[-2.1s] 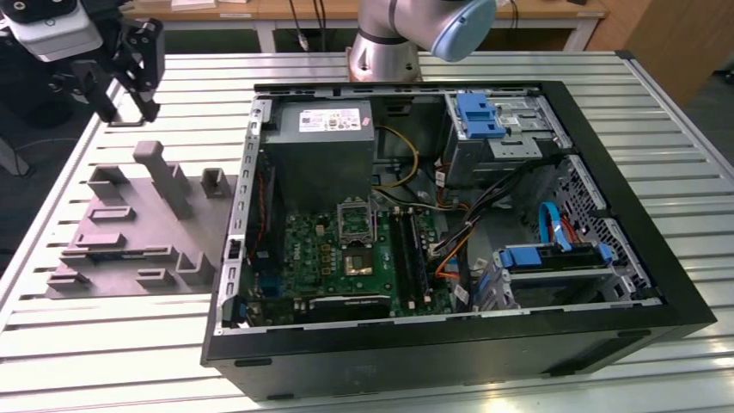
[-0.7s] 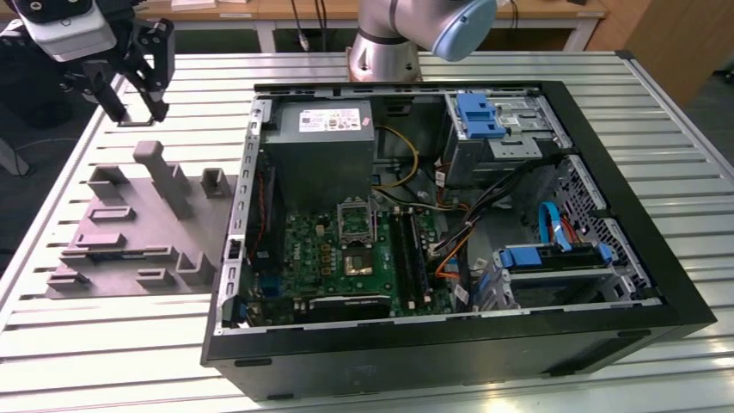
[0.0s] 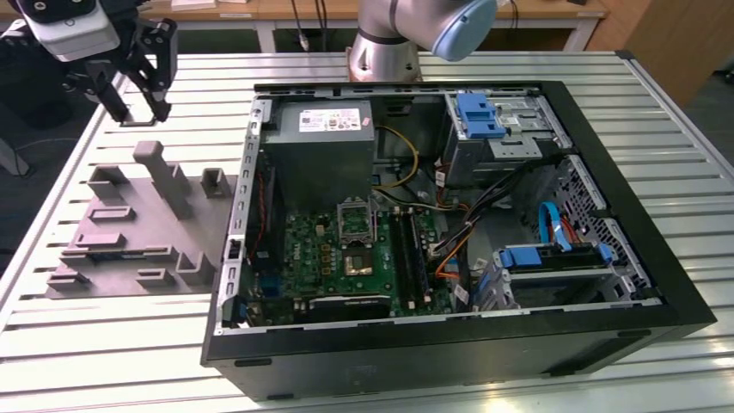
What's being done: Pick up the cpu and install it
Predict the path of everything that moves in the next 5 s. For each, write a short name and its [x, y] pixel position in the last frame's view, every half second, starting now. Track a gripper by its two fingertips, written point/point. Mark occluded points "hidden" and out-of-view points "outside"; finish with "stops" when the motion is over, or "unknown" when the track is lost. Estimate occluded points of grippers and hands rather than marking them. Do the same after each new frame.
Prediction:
square silver CPU: [138, 117] [142, 117] [146, 117] [150, 117] [154, 116] [158, 116] [161, 116] stops
gripper: [163, 126]/[128, 127] [167, 125]/[131, 127] [172, 125]/[136, 127] [177, 125]/[141, 127] [183, 125]/[147, 126] [185, 124]/[150, 126] [186, 124]/[151, 126] [187, 124]/[152, 126] stops

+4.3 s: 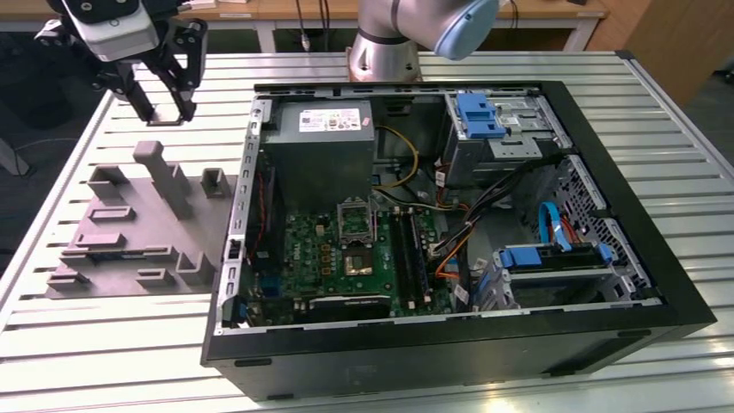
square silver CPU: [164, 116] [166, 116] [168, 117] [169, 117] [170, 117] [175, 119] [182, 121] [191, 122] [202, 123] [213, 123] [217, 123]
gripper: [189, 124]/[154, 126] [191, 124]/[156, 126] [193, 125]/[157, 127] [193, 125]/[158, 127] [193, 126]/[158, 127] [201, 126]/[166, 128] [206, 130]/[170, 132] [215, 131]/[179, 133] [226, 131]/[190, 133] [237, 131]/[201, 133] [243, 131]/[207, 133]

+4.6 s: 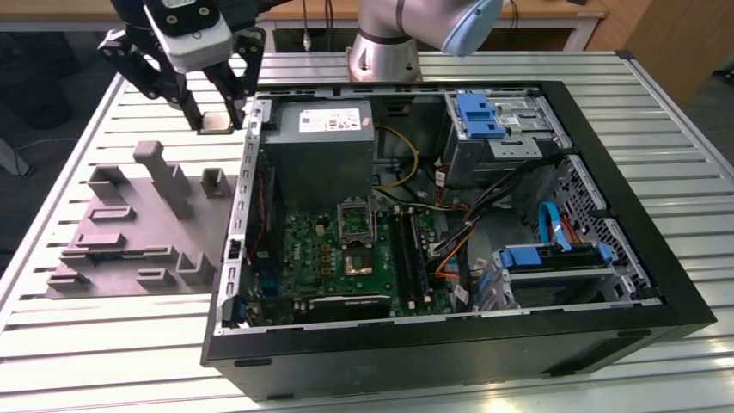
square silver CPU: [216, 123] [218, 123] [220, 123] [223, 123] [225, 123] [236, 122] [247, 122] [258, 122] [265, 122] [271, 121] [273, 121]
gripper: [239, 131]/[203, 133] [244, 131]/[208, 133] [244, 131]/[208, 133] [244, 131]/[208, 133] [248, 131]/[212, 133] [259, 130]/[223, 132] [270, 130]/[234, 132] [280, 130]/[244, 132] [290, 129]/[255, 131] stops

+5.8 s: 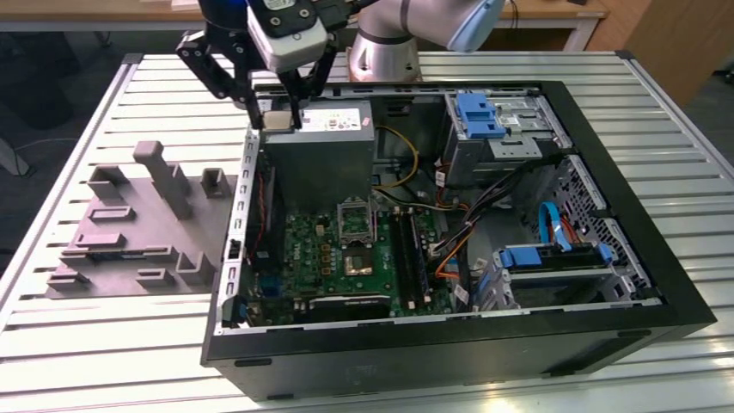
square silver CPU: [278, 120] [288, 120] [299, 120] [316, 121] [332, 122] [346, 122] [346, 122] [346, 123] [346, 126] [347, 130] [348, 133]
gripper: [299, 129]/[263, 131] [308, 129]/[273, 130] [320, 128]/[285, 130] [336, 128]/[301, 130] [353, 127]/[318, 129] [366, 127]/[332, 129] [367, 127]/[332, 129] [367, 129]/[333, 131] [367, 132]/[333, 134] [368, 137]/[334, 139] [368, 140]/[335, 142]

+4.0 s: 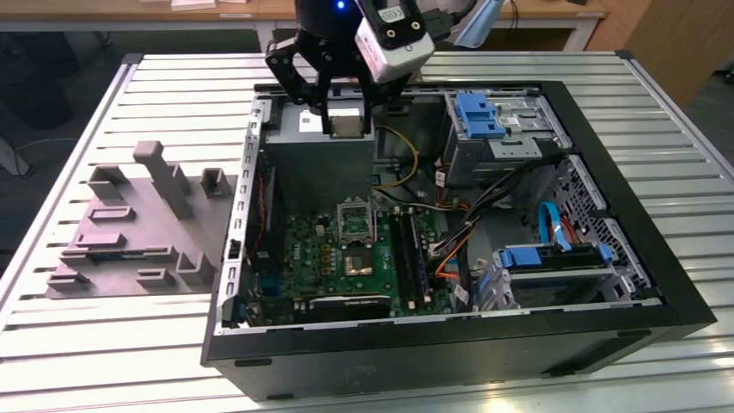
square silver CPU: [346, 126] [347, 130] [348, 133] [349, 136] [351, 140] [353, 144] [357, 150] [361, 155] [365, 161] [365, 167] [366, 173]
gripper: [367, 132]/[333, 134] [368, 137]/[334, 139] [368, 140]/[335, 142] [368, 140]/[335, 142] [369, 144]/[336, 145] [373, 152]/[340, 154] [380, 156]/[347, 158] [383, 160]/[351, 162] [385, 166]/[353, 167] [386, 170]/[354, 172] [386, 178]/[354, 180]

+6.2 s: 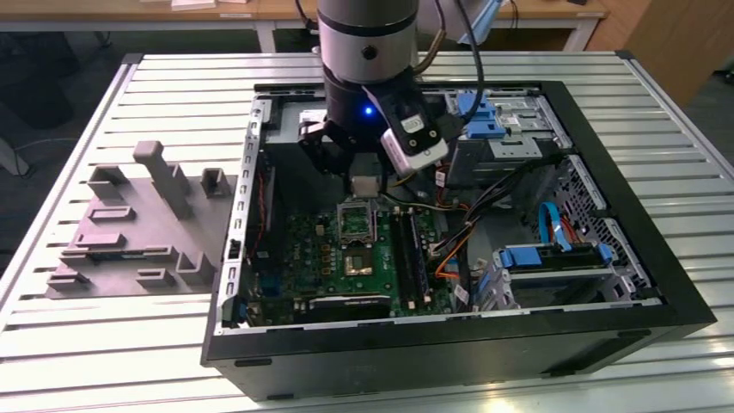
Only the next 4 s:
square silver CPU: [365, 186] [365, 189] [365, 194] [365, 199] [365, 204] [364, 211] [364, 221] [364, 228] [364, 232]
gripper: [385, 192]/[355, 193] [385, 194]/[354, 196] [384, 200]/[354, 201] [385, 205]/[355, 207] [385, 212]/[355, 214] [385, 218]/[355, 220] [385, 227]/[355, 229] [385, 234]/[355, 236] [385, 238]/[356, 241]

